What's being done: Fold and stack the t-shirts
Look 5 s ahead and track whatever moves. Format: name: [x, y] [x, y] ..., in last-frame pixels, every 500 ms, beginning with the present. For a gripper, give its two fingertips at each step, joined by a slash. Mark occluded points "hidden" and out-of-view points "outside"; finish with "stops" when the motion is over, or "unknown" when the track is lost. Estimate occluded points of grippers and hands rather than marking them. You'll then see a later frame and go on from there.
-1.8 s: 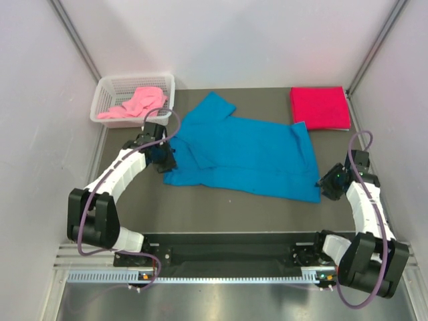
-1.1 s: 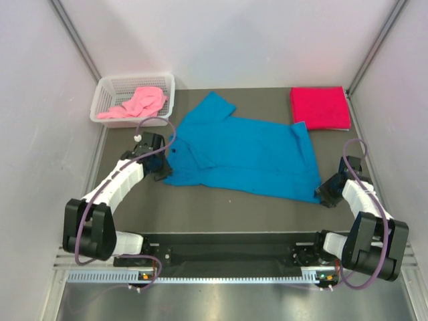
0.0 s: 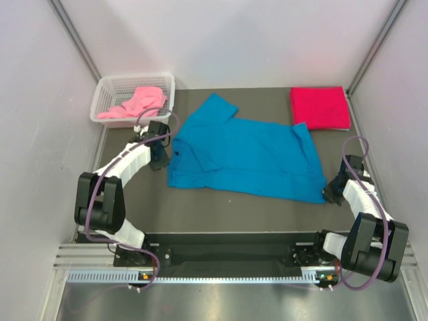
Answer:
robot's left gripper: [161, 168]/[164, 167] [168, 185]/[173, 183] [171, 189]/[175, 186] [168, 181]/[169, 180] [164, 174]/[168, 172] [192, 159]/[197, 155] [194, 153]/[199, 150] [194, 151]/[196, 150] [196, 151]/[196, 151] [202, 146]/[202, 146] [202, 144]/[202, 144]
robot's right gripper: [327, 199]/[327, 199] [327, 199]/[327, 199] [328, 199]/[328, 199] [330, 197]/[330, 197] [325, 197]/[328, 200] [326, 186]/[333, 193] [327, 178]/[334, 185] stops

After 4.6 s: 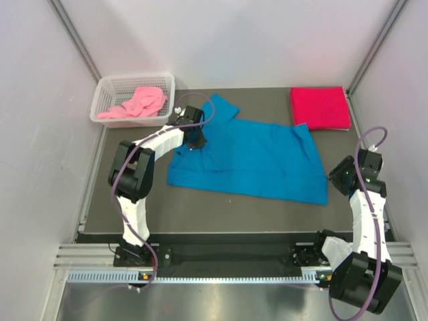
robot's left gripper: [202, 146]/[202, 146] [203, 144]/[203, 144] [204, 143]/[204, 143] [200, 142]/[206, 140] [203, 166]/[210, 163] [206, 167]/[212, 165] [214, 158]/[219, 156] [201, 152]/[207, 150] [174, 175]/[177, 173] [168, 176]/[173, 174] [164, 184]/[169, 181]

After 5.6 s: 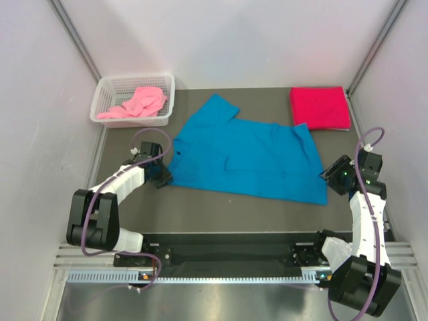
blue t-shirt: [245, 156] [243, 158] [240, 160] [237, 162] [235, 164] [234, 165] [234, 165] [234, 165] [234, 165] [235, 166] [237, 169]
robot's left gripper: [168, 183]/[172, 180] [165, 185]/[165, 185] [160, 191]/[160, 191] [159, 199]/[159, 199] [153, 205]/[156, 203] [164, 178]/[170, 174] [187, 177]/[192, 174] [186, 182]/[191, 179] [185, 187]/[190, 184] [180, 190]/[185, 187] [177, 198]/[182, 195]
robot's right gripper: [322, 175]/[329, 182] [322, 175]/[330, 182] [326, 167]/[333, 174] [327, 160]/[334, 168] [328, 159]/[334, 167] [322, 183]/[328, 190] [320, 201]/[326, 209] [316, 202]/[320, 209] [315, 201]/[318, 207] [320, 206]/[320, 206] [325, 212]/[325, 212]

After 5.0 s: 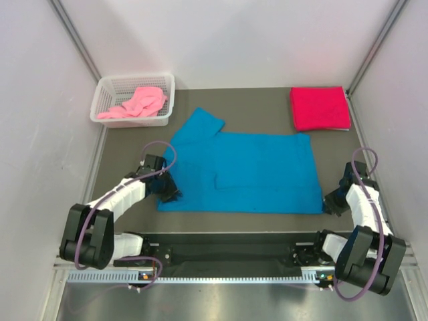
robot's left gripper: [177, 198]/[182, 195] [177, 168]/[182, 165] [186, 129]/[193, 128] [187, 118]/[195, 118] [187, 117]/[195, 118] [188, 116]/[195, 116] [196, 117]/[196, 117] [196, 117]/[196, 117] [192, 106]/[192, 106] [186, 115]/[186, 115] [179, 130]/[179, 130]
robot's right gripper: [326, 212]/[326, 212] [329, 196]/[332, 200] [320, 148]/[328, 156] [313, 142]/[320, 148] [312, 141]/[320, 147] [311, 141]/[319, 146] [306, 138]/[312, 141] [309, 139]/[309, 139] [311, 136]/[311, 136] [312, 140]/[312, 140] [318, 147]/[318, 147]

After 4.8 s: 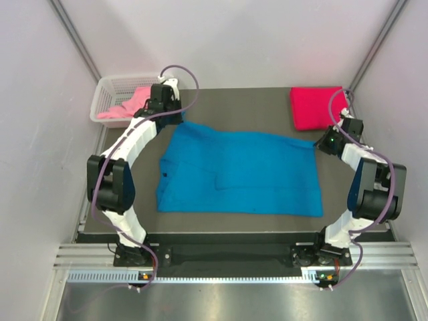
blue t-shirt: [238, 172] [239, 180] [239, 183] stops
robot's left gripper: [181, 118]/[181, 118] [175, 142]/[175, 142] [172, 161]/[172, 161] [168, 170]/[168, 170] [164, 169]/[164, 169] [168, 183]/[168, 183] [162, 167]/[166, 166] [182, 164]/[185, 164] stops
robot's right gripper: [315, 145]/[315, 145] [320, 157]/[320, 157] [322, 170]/[322, 170] [319, 181]/[319, 181] [320, 181]/[320, 181] [319, 185]/[324, 190] [317, 175]/[322, 179] [315, 182]/[320, 187] [324, 181]/[324, 181] [311, 165]/[316, 169] [308, 158]/[314, 162]

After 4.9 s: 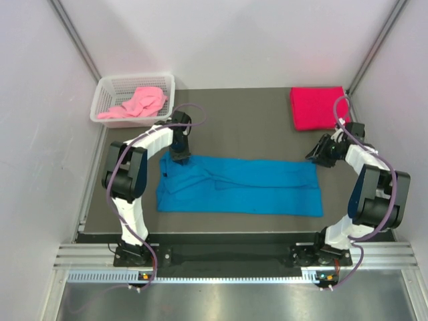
robot's left gripper: [182, 164]/[186, 163] [182, 163]/[185, 163] [181, 162]/[184, 162] [180, 162]/[183, 161] [180, 162]/[183, 161] [180, 158]/[183, 158] [178, 161]/[182, 161] [178, 161]/[182, 161] [171, 146]/[176, 145] [161, 170]/[165, 168] [163, 183]/[168, 180]
robot's right gripper: [307, 158]/[312, 161] [309, 162]/[315, 166] [313, 159]/[313, 159] [314, 156]/[314, 156] [315, 152]/[316, 152] [319, 156]/[321, 157] [311, 182]/[311, 182] [320, 177]/[320, 177] [307, 166]/[311, 168] [218, 154]/[225, 153] [198, 166]/[204, 163]

